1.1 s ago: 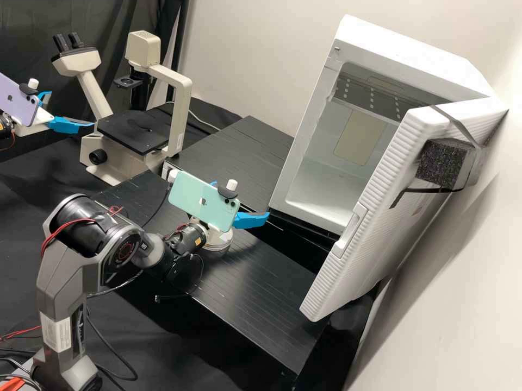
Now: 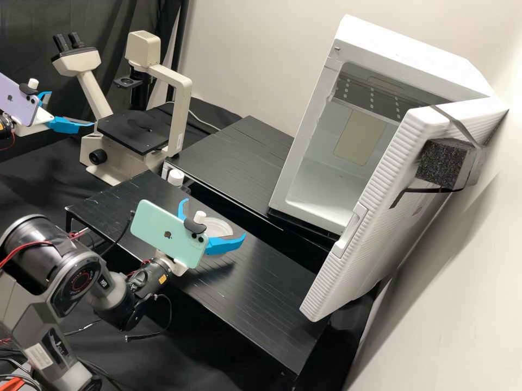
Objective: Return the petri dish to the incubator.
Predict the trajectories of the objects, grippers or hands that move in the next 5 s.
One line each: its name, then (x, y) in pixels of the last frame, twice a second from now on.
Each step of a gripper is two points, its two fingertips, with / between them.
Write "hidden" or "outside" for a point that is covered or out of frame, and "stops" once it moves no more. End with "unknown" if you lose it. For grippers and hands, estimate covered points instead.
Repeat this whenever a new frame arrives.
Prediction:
clear petri dish: (213, 234) (213, 234) (213, 234) (213, 234) (213, 233) (221, 233) (269, 236) (324, 223) (334, 218) (340, 204) (345, 200)
robot's right gripper: (242, 237)/(188, 204) (239, 253)/(187, 220) (230, 246)/(186, 221) (231, 245)/(186, 220) (231, 245)/(187, 220) (233, 245)/(189, 221) (291, 250)/(251, 220) (350, 239)/(312, 206) (356, 232)/(318, 202) (364, 220)/(326, 192) (370, 217)/(332, 190)

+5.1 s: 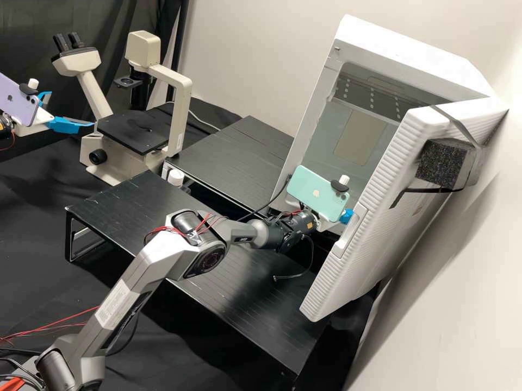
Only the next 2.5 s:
robot's right gripper: (370, 217)/(333, 190) (371, 220)/(328, 187) (369, 220)/(327, 187) (358, 212)/(311, 183) (357, 234)/(308, 194) (303, 238)/(251, 188)

